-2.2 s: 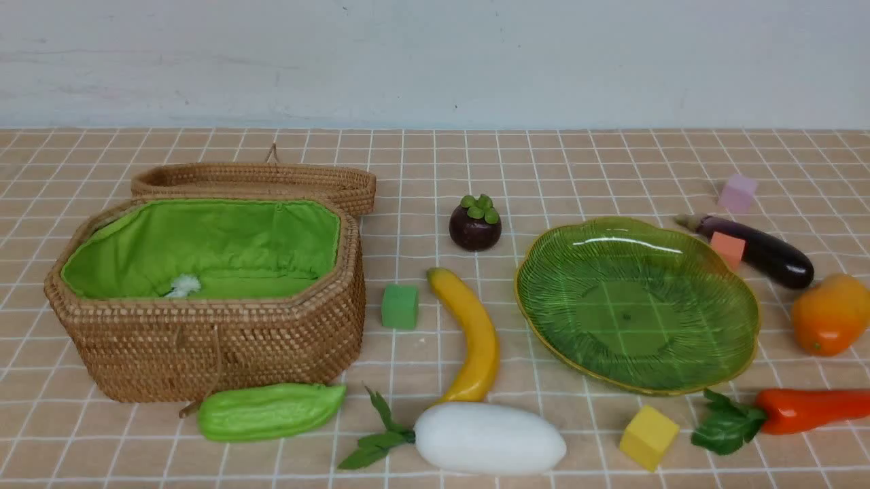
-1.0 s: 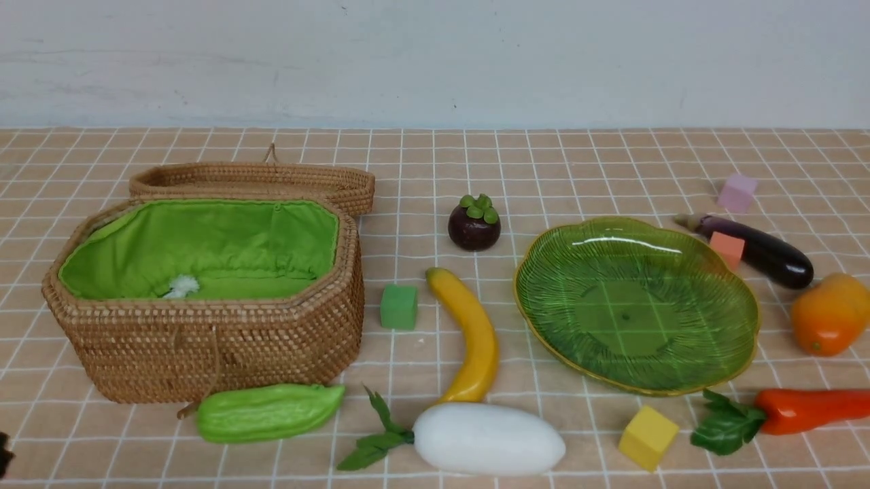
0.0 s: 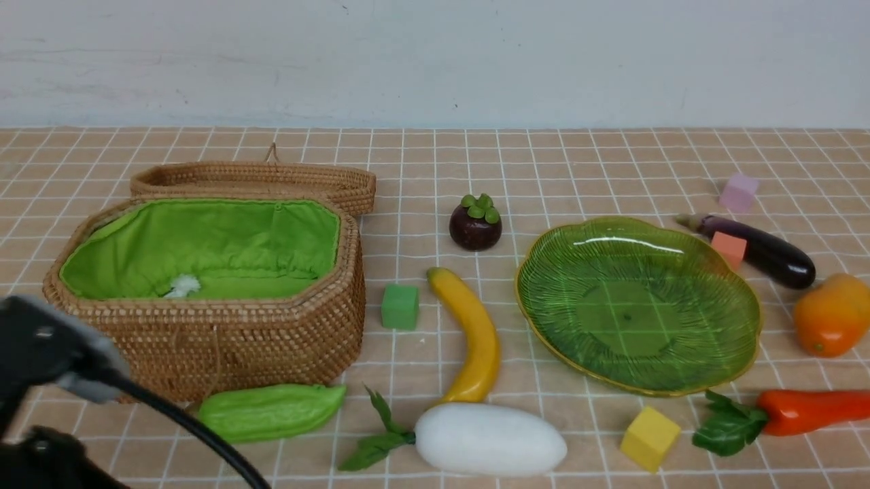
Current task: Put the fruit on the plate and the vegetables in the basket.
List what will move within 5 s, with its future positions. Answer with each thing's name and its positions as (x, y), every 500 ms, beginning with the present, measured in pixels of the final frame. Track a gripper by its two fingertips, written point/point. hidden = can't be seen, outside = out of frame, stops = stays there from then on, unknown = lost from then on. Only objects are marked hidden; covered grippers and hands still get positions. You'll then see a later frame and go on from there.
green bitter gourd: (269, 412) (269, 413) (268, 414) (267, 418) (260, 428) (254, 438) (230, 384) (183, 244) hidden hidden (237, 280)
robot's left gripper: outside (253, 445)/(262, 463) (270, 391)/(284, 466) (268, 439)/outside (278, 406)/(287, 464) (276, 442)/outside (258, 368)/(271, 424) (190, 194)/(208, 243) (192, 195)/(223, 266) (460, 391)/(473, 425) (510, 429)/outside

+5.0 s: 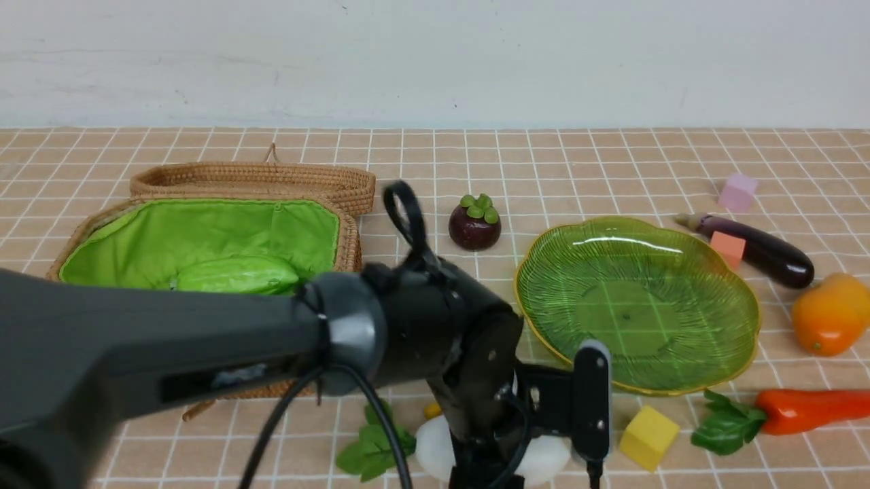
white radish with leaves: (470, 450) (426, 331) (260, 233) (238, 284) (242, 302) (242, 302) (242, 302) hidden hidden (242, 302) (242, 302)
yellow banana: (472, 342) (472, 342) (472, 342) (472, 342) (472, 342) (480, 296) (489, 239) (661, 261) (664, 309) (666, 321) (666, 321)
robot's left gripper: (510, 429)/outside (495, 349)/(500, 416) (260, 177)/(276, 234) (243, 195)/(281, 249) (465, 307)/(493, 319) (455, 361)/(492, 383) (482, 262)/(513, 279) (657, 304)/(681, 328) (643, 286)/(685, 329) (483, 169)/(501, 177) (468, 158)/(509, 194)

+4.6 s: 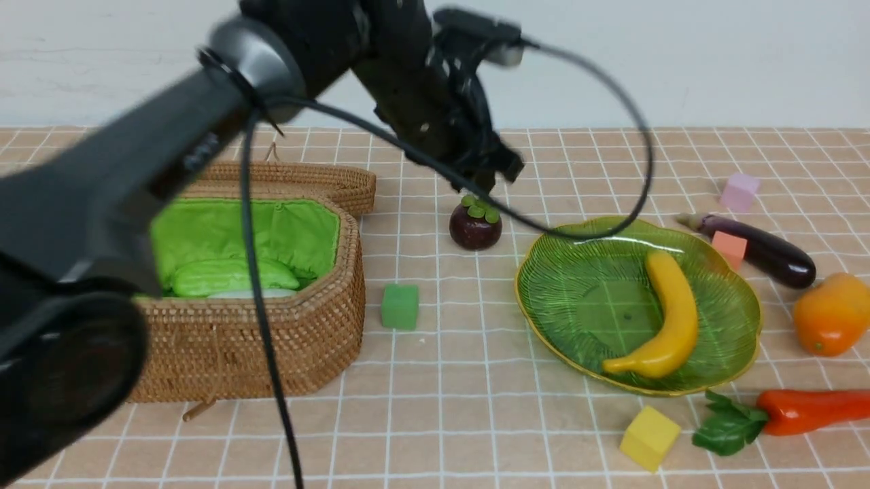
dark purple mangosteen: (474, 224) (474, 224) (474, 224) (481, 224) (492, 225) stops
robot's left gripper: (468, 183)/(490, 195) (470, 161)/(510, 198) (470, 179)/(503, 218) (466, 209)/(491, 247) (467, 222)/(484, 251) (450, 237)/(458, 250) (336, 96)/(336, 96) (141, 269)/(141, 269) (76, 332)/(76, 332) stops
robot's right gripper: outside outside outside outside outside outside (649, 223)/(673, 213) (531, 182)/(553, 174) (541, 198)/(567, 173) (505, 215)/(520, 176) (485, 236)/(498, 197)

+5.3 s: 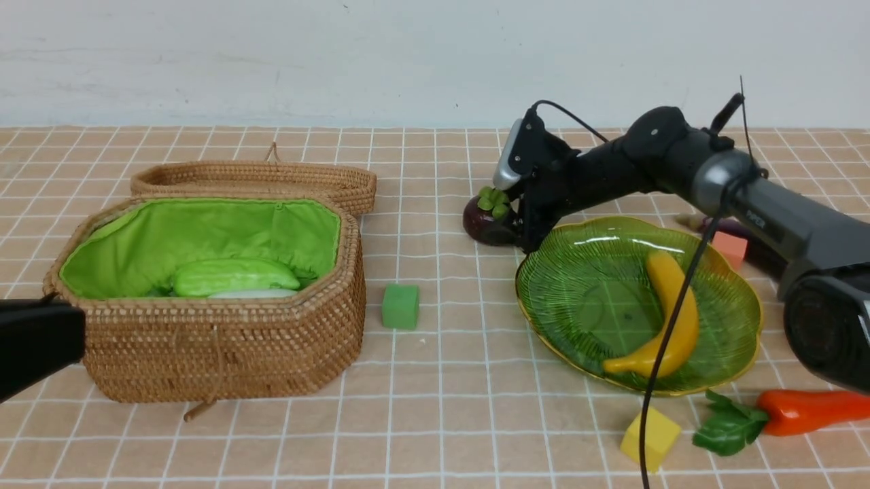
dark purple mangosteen: (489, 217) (513, 202) (582, 157) (620, 241) (633, 296) (631, 282) (619, 248) (621, 256) stops
orange carrot with leaves: (794, 413) (794, 413) (794, 413) (794, 413) (794, 413) (794, 413) (793, 416) (791, 427) (771, 432) (405, 193) (219, 205)
robot's left gripper: (76, 330)/(76, 330) (90, 325)/(90, 325) (92, 336)/(92, 336) (157, 441)/(157, 441) (162, 467)/(162, 467) outside outside outside outside (38, 349)/(39, 350) (2, 329)/(4, 330)
robot's right gripper: (483, 238)/(495, 199) (487, 230)/(498, 194) (563, 178)/(581, 151) (640, 231)/(681, 221) (605, 294)/(652, 284) (775, 334)/(801, 306) (791, 422)/(795, 369) (772, 457)/(772, 415) (753, 468)/(762, 434) (388, 196)/(420, 168) (168, 186)/(199, 145)

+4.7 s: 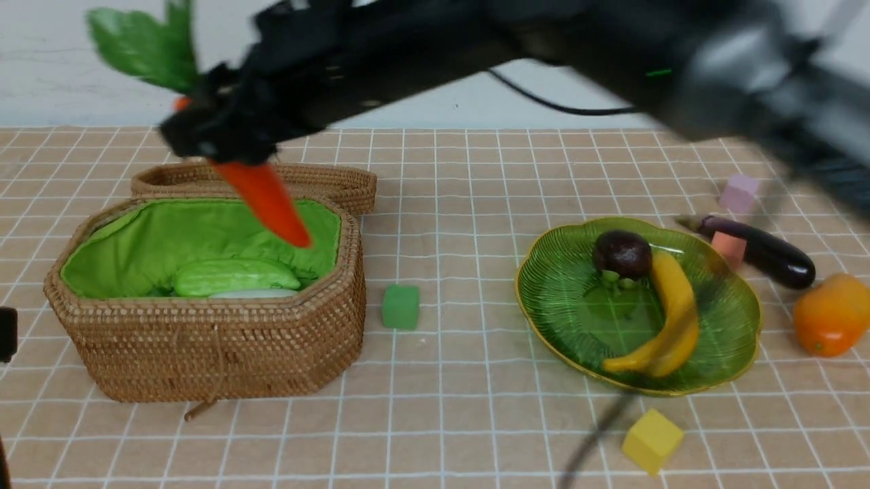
orange carrot with leaves: (212, 129) (226, 272) stops
orange mango: (832, 314) hidden hidden (832, 314) (837, 331) (714, 272) (653, 271) (616, 290) (586, 304) stops
purple eggplant: (754, 249) hidden hidden (754, 249) (754, 249) (754, 249) (754, 249) (754, 249) (755, 248) (744, 207) (564, 94)
robot's left gripper: (3, 330)/(4, 330) (24, 333)/(25, 333) (168, 393)/(169, 394) (171, 397)/(172, 398) (172, 398)/(173, 400) (168, 356)/(169, 357) (158, 296)/(158, 296) (170, 359)/(170, 360) (171, 375)/(172, 377) (165, 373)/(166, 375) (18, 285)/(20, 286)
robot's right gripper: (174, 123)/(213, 93) (225, 190)/(272, 138) (693, 89)/(700, 87) (809, 264)/outside (787, 317)/(842, 338) (703, 244)/(761, 256) (579, 272)/(641, 276) (784, 223)/(830, 208) (746, 251)/(784, 242) (752, 245)/(783, 240) (489, 84)/(515, 73)

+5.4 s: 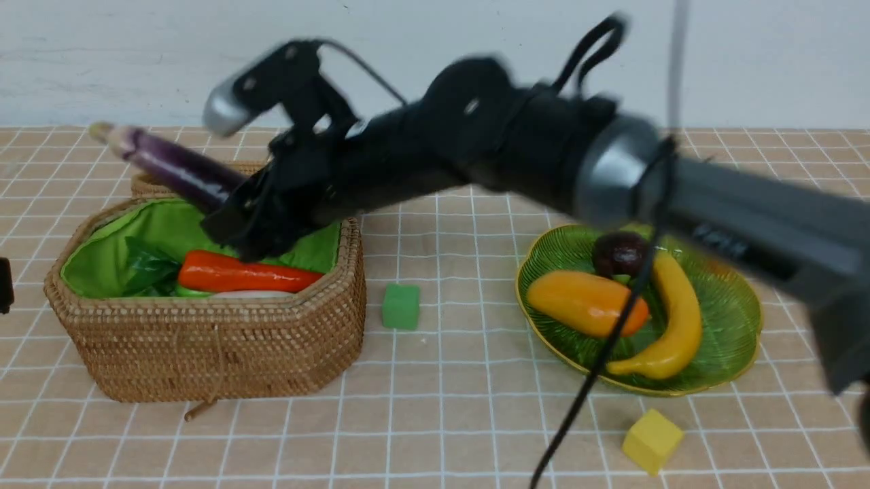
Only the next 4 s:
purple eggplant: (186, 174) (236, 253) (265, 300) stops
robot's left gripper: outside/(0, 282) (54, 310)/(56, 311) (39, 438)/(41, 439) outside outside outside outside (2, 421)/(6, 422) outside
robot's right gripper: (213, 218)/(246, 185) (378, 176)/(413, 157) (731, 320)/(733, 319) outside outside outside stops

